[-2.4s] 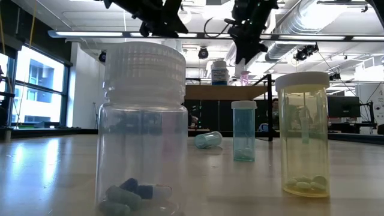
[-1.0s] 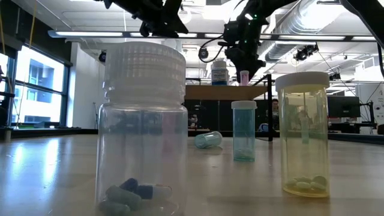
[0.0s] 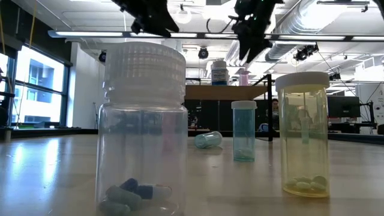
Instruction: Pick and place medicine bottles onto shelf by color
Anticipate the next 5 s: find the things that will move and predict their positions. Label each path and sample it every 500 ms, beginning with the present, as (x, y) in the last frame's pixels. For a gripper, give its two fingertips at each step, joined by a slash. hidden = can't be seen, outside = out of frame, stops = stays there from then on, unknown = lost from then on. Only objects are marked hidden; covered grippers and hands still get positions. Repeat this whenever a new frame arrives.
robot's left gripper: (170, 36)/(178, 32) (157, 24)/(160, 14) (141, 17)/(139, 3) (130, 19)/(123, 3) (120, 14)/outside stops
robot's right gripper: (240, 60)/(246, 63) (235, 35)/(242, 41) (232, 15)/(238, 24) (251, 6)/(254, 18) (271, 0)/(269, 16) (288, 28)/(282, 36) (292, 48)/(284, 61) (265, 61)/(256, 76) (250, 77)/(242, 91) (247, 103)/(240, 113) (247, 106)/(240, 115)

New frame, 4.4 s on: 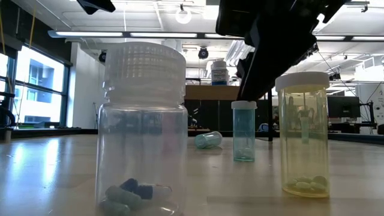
teal pill bottle with white cap: (244, 131) (244, 131) (244, 131) (238, 123) (225, 102) (187, 62) (184, 38) (200, 48) (207, 56) (204, 58) (204, 62)
robot's left gripper: (116, 14)/outside (118, 14)/outside (118, 14)/outside (119, 15)/outside (125, 19)/(121, 7) (131, 35)/(131, 27) (131, 45)/(135, 39) (130, 48)/(135, 43) (138, 42)/(145, 37) (145, 50)/(153, 47) (147, 49)/(155, 46)
robot's right gripper: (248, 101)/(240, 112) (246, 106)/(239, 114) (247, 112)/(240, 120) (245, 113)/(243, 118) (226, 86)/(226, 94) (186, 49)/(189, 56) (184, 29)/(186, 34) (199, 41)/(201, 43) (210, 49)/(213, 51) (203, 52)/(206, 55) (204, 58)/(207, 60)

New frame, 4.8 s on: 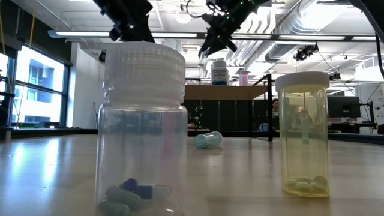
teal pill bottle with white cap: (203, 59) (205, 66) (207, 73) (209, 80) stops
robot's left gripper: (147, 50)/(154, 47) (147, 49)/(155, 46) (147, 49)/(155, 46) (147, 49)/(155, 46) (147, 49)/(155, 46) (147, 49)/(155, 46) (152, 47)/(159, 42) (159, 37)/(163, 29) (166, 42)/(167, 32) (178, 66)/(178, 58) (182, 99)/(182, 98)
robot's right gripper: (202, 52)/(205, 55) (205, 64)/(208, 66) (206, 76)/(209, 78) (206, 77)/(209, 79) (206, 76)/(210, 80) (206, 72)/(210, 75) (209, 62)/(214, 65) (210, 41)/(214, 46) (211, 23)/(216, 30) (213, 21)/(218, 27) (215, 22)/(220, 28)

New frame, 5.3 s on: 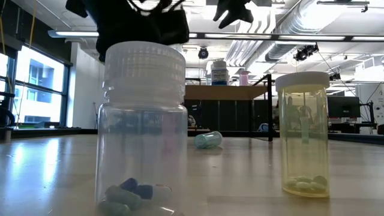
translucent red pill bottle: (171, 131) (171, 131) (171, 131) (181, 97) (178, 56) (165, 32) hidden hidden hidden hidden hidden
robot's left gripper: (180, 119)/(180, 121) (181, 120)/(182, 121) (181, 120)/(181, 121) (188, 92)/(189, 90) (180, 47)/(182, 44) (160, 25)/(163, 23) (154, 13)/(157, 12) (161, 31)/(164, 30) (167, 51)/(170, 50) (167, 67)/(170, 65) (168, 75)/(171, 74)
robot's right gripper: (215, 22)/(220, 28) (215, 22)/(220, 29) (215, 22)/(220, 29) (215, 22)/(220, 29) (215, 22)/(220, 29) (211, 20)/(216, 27) (213, 25)/(219, 30) (217, 31)/(222, 35) stops

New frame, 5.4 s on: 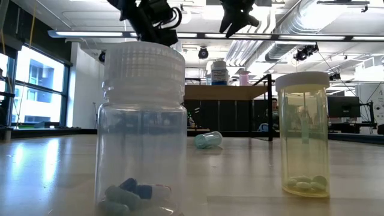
robot's left gripper: (167, 76)/(171, 75) (166, 76)/(172, 75) (166, 65)/(172, 62) (163, 40)/(168, 35) (162, 53)/(166, 45) (166, 51)/(169, 40) (163, 37)/(164, 22) (158, 25)/(156, 7) stops
robot's right gripper: (221, 34)/(226, 38) (221, 34)/(226, 38) (222, 33)/(227, 37) (233, 35)/(238, 38) (257, 40)/(263, 45) (289, 31)/(298, 39) (343, 8)/(352, 20) outside outside outside outside

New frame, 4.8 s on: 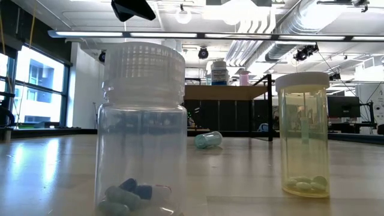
opaque white medicine bottle: hidden hidden hidden hidden (267, 39) (206, 22) (194, 15) (188, 18) (183, 23) (180, 29) (180, 28)
robot's left gripper: (156, 24)/(154, 4) (156, 24)/(154, 4) (156, 23)/(154, 6) (150, 16)/(150, 0) (151, 19)/(152, 7) (151, 28)/(153, 20) (151, 32)/(154, 25) (164, 14)/(167, 10) (169, 19)/(172, 17) (175, 33)/(179, 30) (176, 37)/(179, 35)
robot's right gripper: outside outside outside outside (263, 25)/(273, 39) (209, 13)/(215, 24) (201, 6)/(204, 14) (197, 6)/(200, 12) (186, 23)/(189, 28) stops

